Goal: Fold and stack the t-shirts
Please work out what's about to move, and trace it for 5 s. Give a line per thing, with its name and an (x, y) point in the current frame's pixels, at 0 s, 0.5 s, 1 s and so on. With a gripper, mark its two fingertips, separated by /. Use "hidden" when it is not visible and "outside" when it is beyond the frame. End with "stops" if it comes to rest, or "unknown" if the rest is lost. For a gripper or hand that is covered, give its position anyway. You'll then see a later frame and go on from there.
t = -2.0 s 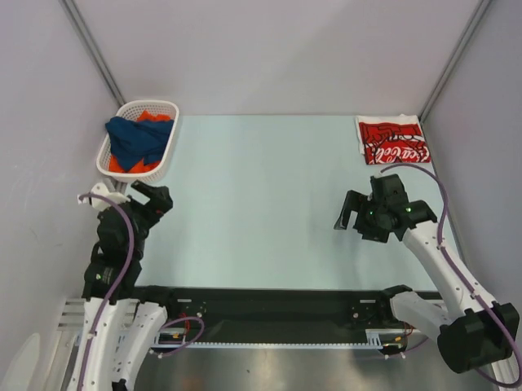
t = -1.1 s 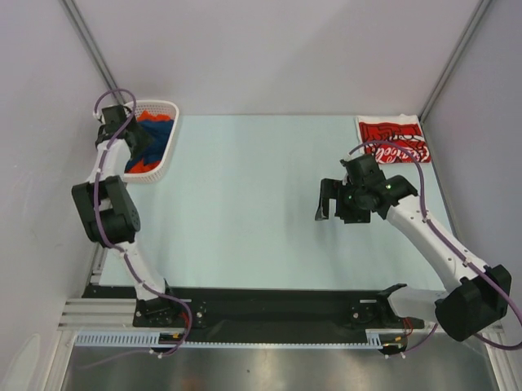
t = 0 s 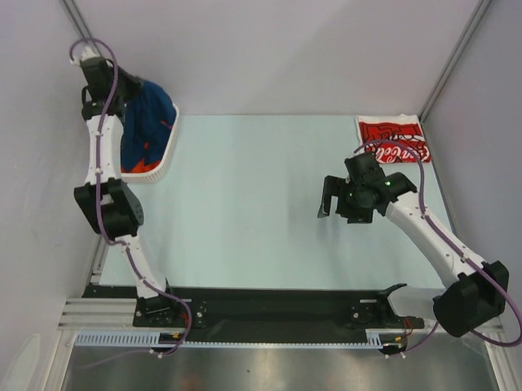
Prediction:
dark blue t-shirt: (145, 124) (212, 100) (241, 233) (241, 233) (245, 231) (257, 225) (264, 225) (265, 225) (265, 223) (273, 222) (281, 220)
robot's left gripper: (142, 80)/(142, 80) (186, 42)/(186, 42) (188, 173)/(211, 159) (188, 221)/(205, 212) (180, 227)/(199, 218) (177, 225)/(196, 217) (184, 217)/(203, 210) (199, 234)/(214, 229) (204, 237)/(220, 233) (237, 231)/(257, 231) (266, 247)/(275, 248)
robot's right gripper: (319, 215)/(347, 220) (329, 212)/(357, 217) (318, 219)/(343, 222) (273, 255)/(286, 253) (258, 259)/(269, 258) (289, 216)/(290, 216) (301, 219)/(322, 220) (276, 241)/(287, 240) (296, 235)/(296, 235) (367, 182)/(367, 182) (373, 189)/(373, 189)

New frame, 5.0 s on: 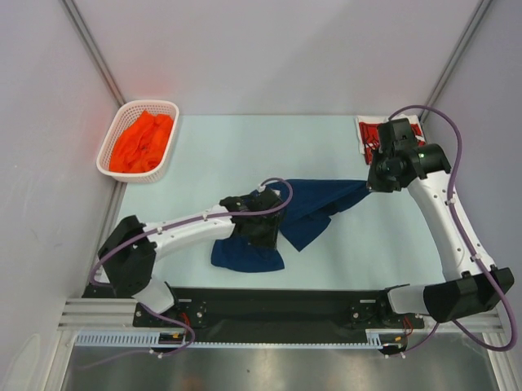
dark blue t-shirt: (281, 220) (281, 220) (281, 220) (258, 195) (234, 169) (230, 129) (232, 86) (247, 164) (255, 216) (257, 224) (257, 224)
robot's left gripper: (266, 246)/(275, 247) (262, 252)/(276, 252) (263, 248)/(263, 248) (228, 186)/(228, 186) (92, 119)/(92, 119) outside outside (168, 198)/(168, 198) (160, 233)/(179, 222) (190, 150)/(208, 145) (206, 118)/(216, 115)
robot's right gripper: (373, 189)/(373, 189) (371, 191)/(371, 191) (371, 193)/(371, 193) (383, 150)/(383, 150) (399, 108)/(399, 108) (349, 46)/(349, 46) (369, 62)/(369, 62) (346, 218)/(346, 218) (338, 258)/(357, 264) (324, 172)/(334, 176) (327, 170)/(330, 171)

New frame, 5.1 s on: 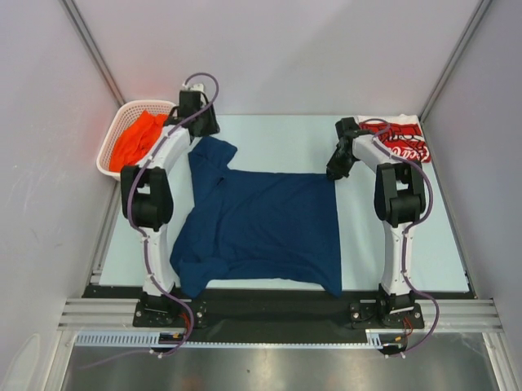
robot's left gripper: (211, 131)/(219, 129) (212, 169)/(218, 168) (210, 183)/(215, 181) (210, 184)/(215, 182) (210, 184)/(215, 182) (210, 183)/(216, 181) (197, 118)/(212, 114) (199, 126)/(209, 125) (196, 128)/(207, 125) (202, 140)/(208, 136) (207, 151)/(207, 151)
robot's right gripper: (330, 179)/(331, 179) (339, 185)/(347, 188) (331, 166)/(341, 172) (330, 169)/(337, 173) (330, 171)/(336, 174) (333, 176)/(334, 177) (333, 176)/(333, 176) (332, 177)/(332, 177) (330, 181)/(330, 181) (331, 184)/(331, 184) (342, 185)/(342, 185)

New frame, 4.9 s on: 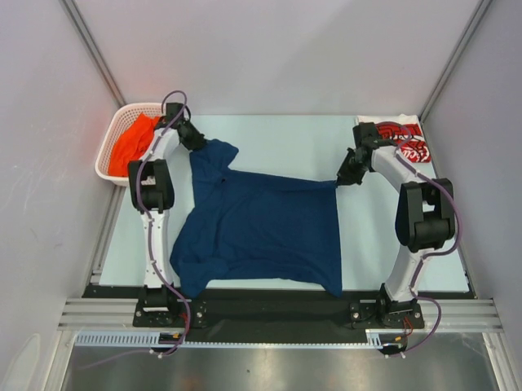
dark blue t-shirt: (257, 226) (257, 231) (257, 236) (257, 239) (257, 239) (257, 239) (257, 239) (257, 239) (261, 231) (233, 173) (236, 193)
robot's left gripper: (205, 147)/(207, 145) (208, 161)/(208, 161) (218, 185)/(218, 185) (213, 211)/(226, 209) (224, 222)/(235, 219) (226, 231)/(233, 228) (225, 232)/(231, 229) (228, 225)/(228, 225) (205, 166)/(205, 166) (111, 79)/(111, 79) outside
robot's right gripper: (338, 184)/(338, 184) (347, 196)/(347, 196) (348, 206)/(348, 206) (346, 210)/(346, 210) (345, 210)/(345, 210) (345, 209)/(345, 209) (345, 209)/(345, 209) (345, 209)/(345, 209) (351, 176)/(351, 176) (393, 114)/(393, 114) (491, 86)/(491, 86)

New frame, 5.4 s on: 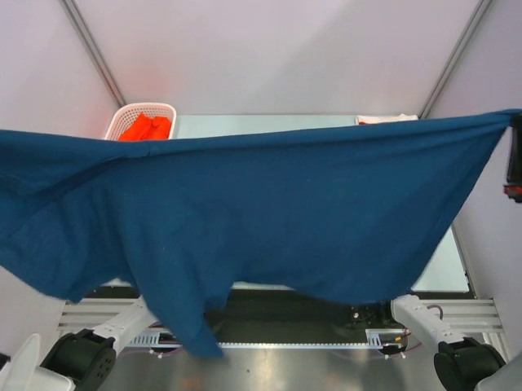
dark blue t-shirt: (241, 213) (271, 232) (277, 203) (276, 193) (277, 194) (277, 202) (277, 207) stops
robot's left gripper: outside (187, 100)/(187, 100) (209, 113)/(209, 113) (213, 111)/(213, 111) (206, 112)/(206, 112) (208, 145)/(208, 145) (206, 154)/(206, 154) (209, 184)/(209, 184) (214, 192)/(214, 192) (202, 184)/(213, 180) (206, 163)/(211, 161)
robot's right gripper: (517, 105)/(517, 105) (372, 151)/(372, 151) (359, 147)/(359, 147) (356, 125)/(356, 125) (362, 127)/(362, 127) (361, 149)/(361, 149) (365, 153)/(365, 153) (367, 155)/(367, 155) (367, 156)/(367, 156) (368, 169)/(369, 170) (364, 147)/(371, 150)

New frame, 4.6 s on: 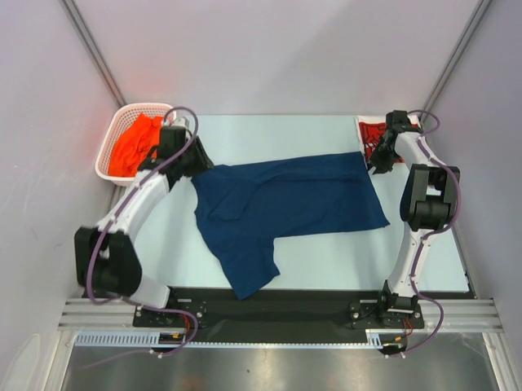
robot's left gripper: (203, 167)/(212, 164) (206, 168)/(210, 166) (200, 176)/(202, 175) (196, 183)/(198, 181) (184, 181)/(198, 175) (203, 217)/(216, 212) (217, 217)/(221, 215) (225, 179)/(225, 179) (226, 176)/(226, 176) stops
robot's right gripper: (370, 170)/(374, 173) (356, 142)/(362, 145) (350, 153)/(350, 153) (352, 150)/(354, 151) (301, 129)/(317, 133) (258, 190)/(271, 194) (256, 192)/(269, 196) (248, 196)/(259, 201) (238, 192)/(245, 195) (230, 202)/(237, 205) (233, 195)/(237, 198)

